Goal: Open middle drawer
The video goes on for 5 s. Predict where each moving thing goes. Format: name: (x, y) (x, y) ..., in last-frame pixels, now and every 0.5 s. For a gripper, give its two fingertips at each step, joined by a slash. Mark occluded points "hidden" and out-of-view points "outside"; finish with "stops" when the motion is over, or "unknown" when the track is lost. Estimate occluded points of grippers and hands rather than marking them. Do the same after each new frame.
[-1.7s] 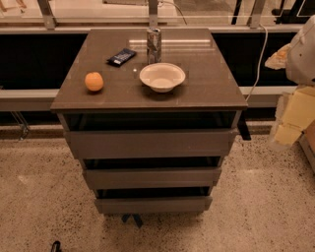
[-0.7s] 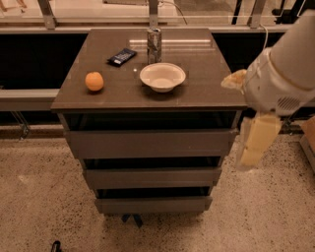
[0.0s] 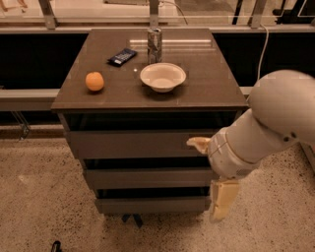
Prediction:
robot gripper: (188, 143)/(213, 221) (186, 146)/(209, 221) (181, 158)/(202, 228) (176, 172)/(194, 237) (176, 175)/(192, 240) (175, 180)/(190, 241) (176, 183)/(185, 238) (176, 185)/(179, 230) (174, 180)/(175, 220) (174, 173)/(173, 211) (178, 168)/(176, 206)

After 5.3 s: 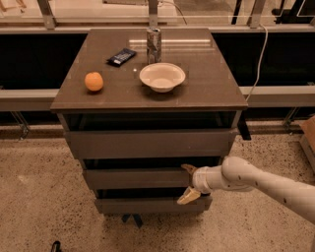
robot gripper: (182, 166)/(178, 203) (183, 164)/(178, 200) (180, 162)/(176, 195) (178, 162)/(175, 192) (177, 165)/(175, 194) (175, 169)/(175, 199) (172, 174)/(175, 211) (178, 180)/(180, 220) (181, 176)/(182, 217) (183, 173)/(184, 213) (182, 170)/(184, 208)

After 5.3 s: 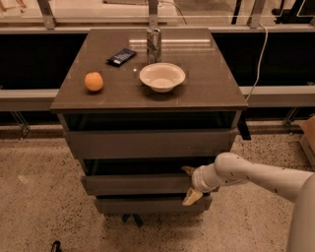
robot gripper: (182, 168)/(184, 204) (180, 171)/(182, 206) (178, 175)/(181, 213) (181, 182)/(188, 225) (184, 181)/(193, 228) (185, 176)/(194, 224) (179, 172)/(188, 217) (178, 174)/(189, 218) (177, 177)/(188, 218) (176, 179)/(187, 218) (175, 180)/(186, 218)

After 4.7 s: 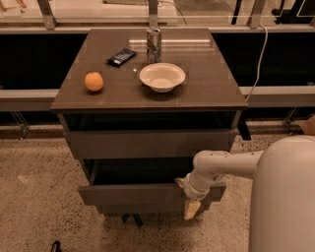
gray drawer: (152, 184) (152, 184) (152, 184) (152, 184) (152, 184) (152, 184) (152, 184) (152, 187) (152, 191) stops
robot gripper: (175, 180)/(186, 219) (175, 180)/(186, 218) (175, 180)/(186, 218) (175, 180)/(188, 220) (175, 177)/(191, 224) (176, 178)/(191, 221) (177, 181)/(186, 213) (179, 187)/(187, 213) (182, 197)/(190, 218) (185, 196)/(201, 226) (186, 180)/(212, 229)

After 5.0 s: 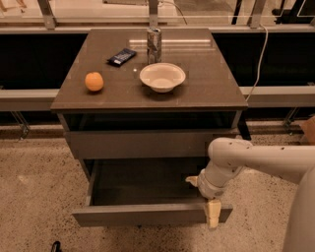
gray drawer: (152, 193) (152, 193) (152, 193) (152, 193) (152, 193) (152, 194) (152, 194) (152, 197) (152, 201) stops
robot gripper: (186, 180)/(212, 229) (188, 175)/(205, 213) (190, 175)/(192, 190) (187, 184)/(188, 187) (180, 192)/(181, 195) (174, 196)/(175, 199) (168, 200)/(170, 203) (169, 207)/(171, 211) (170, 214)/(172, 218) (174, 216)/(176, 220) (181, 210)/(184, 214)

